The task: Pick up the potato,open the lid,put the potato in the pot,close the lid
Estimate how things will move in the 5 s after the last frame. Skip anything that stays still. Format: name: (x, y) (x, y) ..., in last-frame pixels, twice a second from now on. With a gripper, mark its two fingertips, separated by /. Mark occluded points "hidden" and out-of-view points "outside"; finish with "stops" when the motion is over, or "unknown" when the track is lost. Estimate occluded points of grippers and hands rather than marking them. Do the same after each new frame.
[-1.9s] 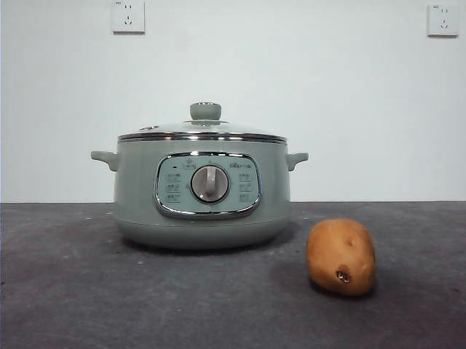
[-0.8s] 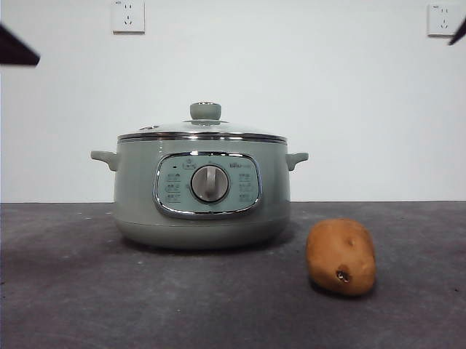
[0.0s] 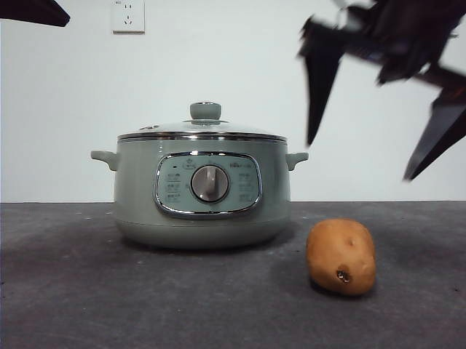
orange-brown potato: (341, 257) (341, 256) (373, 202) (413, 122) (447, 66) (447, 66) (443, 67) (409, 69) (283, 67) hidden hidden
glass pot lid with green knob: (202, 127) (202, 127) (202, 127) (202, 127) (202, 127) (202, 127) (203, 124) (194, 112) (129, 94) (82, 87) (75, 86)
left gripper: (66, 25)/(70, 18) (70, 47)/(75, 40) (94, 47)/(99, 41) (142, 53)/(152, 48) (178, 96)/(225, 83) (189, 115)/(232, 109) (192, 111)/(221, 111) (185, 94)/(213, 94) (121, 76)/(149, 77) (73, 71)/(100, 71) (65, 71)/(92, 70)
right gripper: (309, 145)/(406, 180) (286, 261)/(390, 271) (326, 209)/(415, 203) (370, 131)/(452, 117) (413, 73)/(465, 64) (413, 73)/(465, 64) (408, 74)/(465, 64) (372, 74)/(445, 66) (256, 66)/(305, 77) (193, 123)/(234, 136) (177, 177)/(228, 186)

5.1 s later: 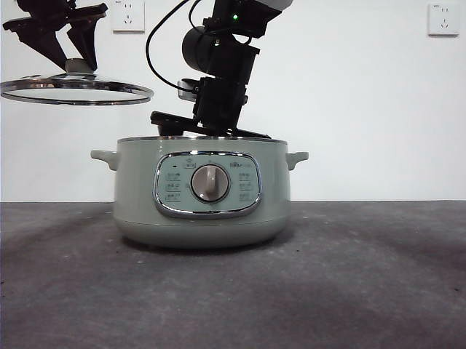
glass pot lid with green knob: (77, 86) (100, 85) (150, 88) (193, 99) (200, 122) (202, 124) stops
left gripper: (67, 71)/(95, 70) (91, 68)/(118, 68) (138, 66)/(168, 68) (182, 75)/(212, 75) (188, 104)/(219, 106) (191, 112)/(220, 112) (191, 115)/(220, 115) (182, 84)/(222, 76) outside outside outside
right gripper: (175, 182)/(229, 190) (179, 78)/(226, 87) outside outside outside outside outside outside outside outside outside

